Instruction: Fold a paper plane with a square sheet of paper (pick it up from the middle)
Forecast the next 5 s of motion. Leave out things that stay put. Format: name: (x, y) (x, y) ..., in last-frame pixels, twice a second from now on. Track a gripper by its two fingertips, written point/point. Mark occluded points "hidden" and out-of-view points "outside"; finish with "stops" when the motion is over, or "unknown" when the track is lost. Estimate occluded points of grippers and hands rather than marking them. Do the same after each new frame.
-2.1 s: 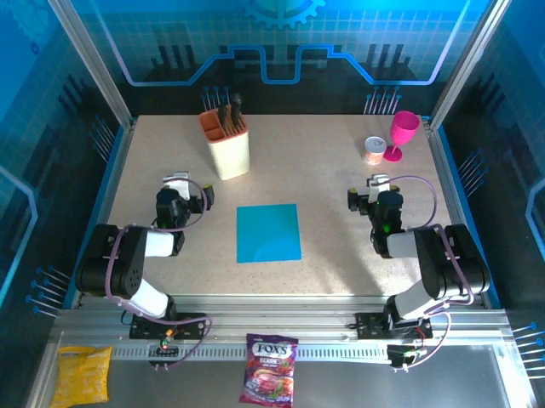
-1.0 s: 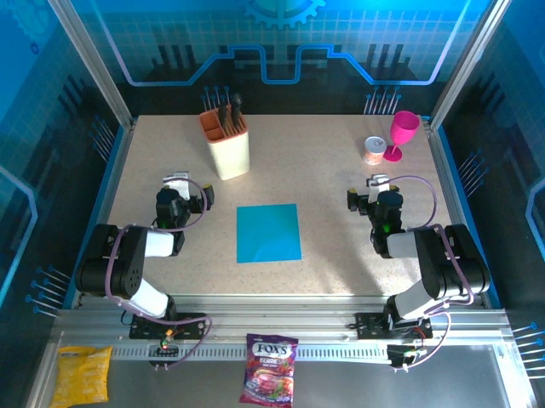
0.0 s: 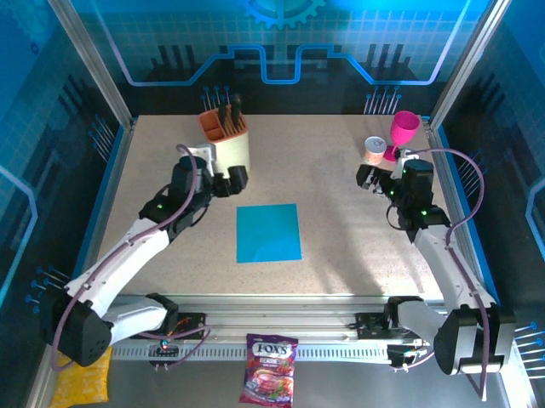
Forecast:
blue square paper: (268, 233) (268, 233) (268, 233) (268, 233) (268, 233) (268, 233) (268, 233) (267, 233) (273, 231) (290, 228) (292, 232)
robot's left gripper: (210, 173)/(240, 170) (243, 218)/(272, 214) (250, 227)/(279, 225) (254, 229)/(281, 229) (254, 229)/(281, 229) (253, 232)/(280, 233) (255, 233)/(279, 233) (256, 233)/(275, 233) (266, 224)/(274, 224) (287, 225)/(296, 224) (281, 231)/(293, 230)
robot's right gripper: (364, 169)/(392, 176) (328, 205)/(356, 207) (325, 223)/(352, 227) (323, 224)/(349, 229) (322, 224)/(349, 229) (322, 223)/(349, 228) (322, 223)/(349, 228) (321, 225)/(348, 230) (321, 225)/(348, 230) stops

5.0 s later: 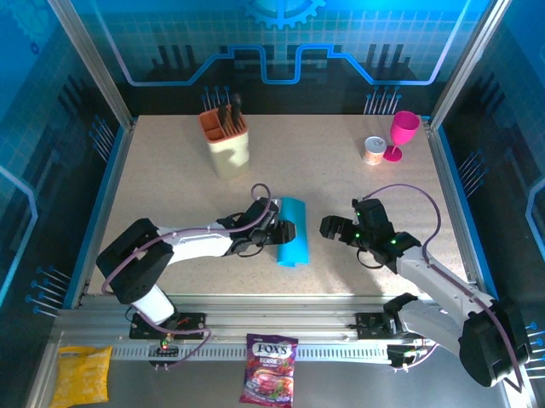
blue square paper: (292, 232) (287, 231) (281, 231) (277, 233) stops
robot's left gripper: (280, 232)/(292, 231) (271, 230)/(287, 228) (260, 227)/(276, 227) (255, 229)/(271, 231) stops
robot's right gripper: (325, 225)/(351, 231) (319, 226)/(343, 233) (316, 227)/(340, 234) (308, 223)/(329, 229) (304, 221)/(323, 229) (301, 218)/(319, 226) (299, 216)/(316, 224) (297, 217)/(314, 225) (297, 217)/(313, 225) stops

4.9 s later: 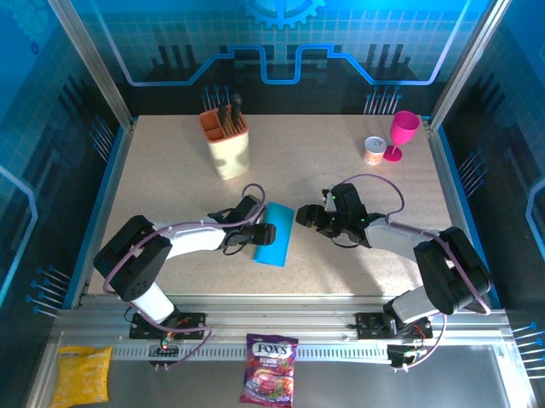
robot's left gripper: (253, 231)/(270, 234) (253, 232)/(270, 235) (253, 232)/(270, 235) (254, 232)/(271, 234) (254, 232)/(271, 234) (254, 232)/(271, 234) (254, 232)/(271, 234) (254, 232)/(271, 235) (254, 232)/(271, 235) (254, 232)/(272, 235) (262, 219)/(275, 220)
robot's right gripper: (297, 218)/(310, 224) (297, 223)/(306, 227) (296, 224)/(301, 227) (290, 225)/(293, 226) (287, 223)/(289, 224) (309, 215)/(312, 216) (305, 226)/(307, 227) (294, 228)/(296, 229) (285, 231)/(287, 232) (283, 236)/(283, 236) (282, 235)/(282, 235)

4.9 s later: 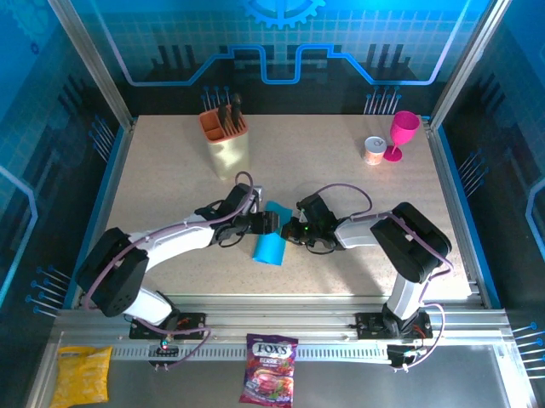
robot's left gripper: (257, 221)/(274, 222) (272, 227)/(276, 227) (266, 230)/(269, 230) (262, 233)/(266, 233) (268, 216)/(271, 216) (265, 219)/(267, 219) (264, 224)/(267, 224) (259, 250)/(261, 250) (257, 254)/(259, 254) (259, 223)/(263, 222) (261, 211)/(263, 210)

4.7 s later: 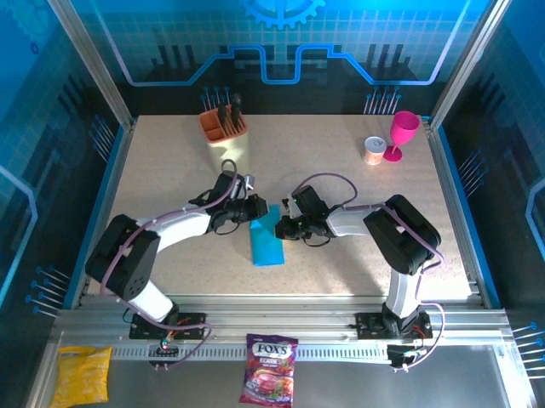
robot's right gripper: (276, 235)/(277, 235) (276, 235)/(277, 235) (276, 235)/(277, 235) (276, 235)/(276, 235) (276, 235)/(276, 235) (268, 218)/(268, 218) (250, 231)/(250, 231) (248, 242)/(248, 242) (249, 240)/(249, 240) (249, 249)/(250, 249) (253, 254)/(253, 254)

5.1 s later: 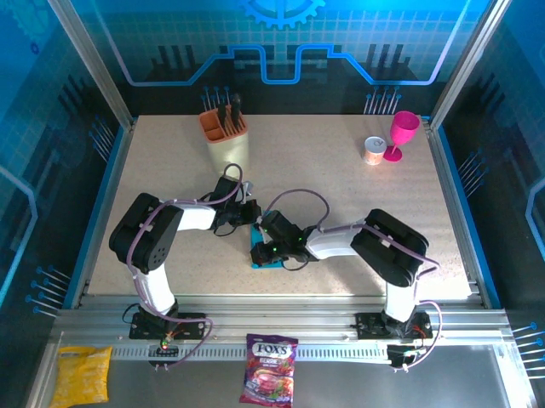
robot's left gripper: (260, 215)/(260, 215) (260, 214)/(260, 214) (260, 213)/(260, 213) (260, 213)/(260, 213) (259, 213)/(259, 213) (258, 224)/(258, 224) (260, 231)/(261, 231) (263, 225)/(263, 225) (260, 211)/(260, 211) stops
robot's right gripper: (253, 259)/(254, 259) (259, 277)/(259, 277) (244, 249)/(244, 249) (251, 257)/(251, 256) (253, 260)/(254, 260) stops

